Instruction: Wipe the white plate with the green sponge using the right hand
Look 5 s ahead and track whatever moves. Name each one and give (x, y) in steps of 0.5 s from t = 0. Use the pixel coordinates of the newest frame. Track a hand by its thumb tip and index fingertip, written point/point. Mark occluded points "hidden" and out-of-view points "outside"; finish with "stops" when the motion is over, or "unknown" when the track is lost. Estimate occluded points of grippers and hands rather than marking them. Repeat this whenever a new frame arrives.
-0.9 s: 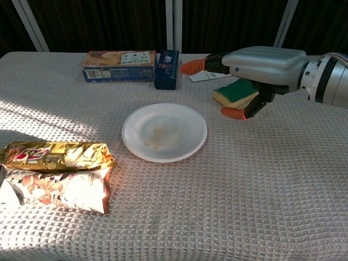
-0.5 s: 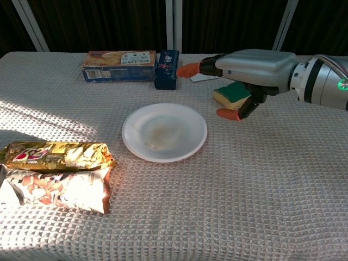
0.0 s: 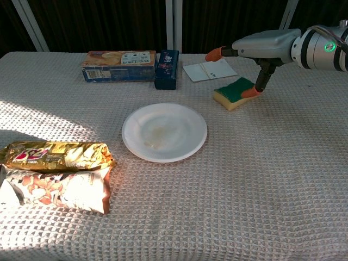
green and yellow sponge: (237, 94) (237, 94) (237, 94) (237, 94) (223, 86) (173, 114) (153, 129) (152, 122) (164, 119) (163, 122) (169, 109)
white plate: (164, 133) (164, 133) (164, 133) (164, 133) (164, 133) (164, 133) (164, 134) (164, 131) (170, 123) stops
silver five-fingered robot hand: (242, 95)/(206, 58) (254, 98)/(217, 73) (247, 102)/(217, 82) (246, 100)/(221, 85) (232, 91)/(213, 79) (185, 111)/(164, 106) (165, 126)/(141, 122) (165, 117)/(141, 114) (176, 116)/(152, 111) (175, 120)/(151, 115) (181, 108)/(158, 103)

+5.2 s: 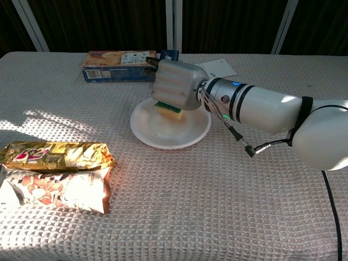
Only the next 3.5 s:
green and yellow sponge: (172, 103) (168, 105) (165, 113) (158, 114) (154, 125) (172, 116) (213, 95) (235, 101)
white plate: (171, 122) (168, 124) (168, 124) (168, 125) stops
silver five-fingered robot hand: (184, 102)/(161, 97) (180, 104)/(156, 99) (177, 113)/(153, 109) (170, 113)/(147, 109) (167, 123)/(143, 119) (183, 116)/(159, 111) (222, 100)/(200, 90) (249, 101)/(212, 79)

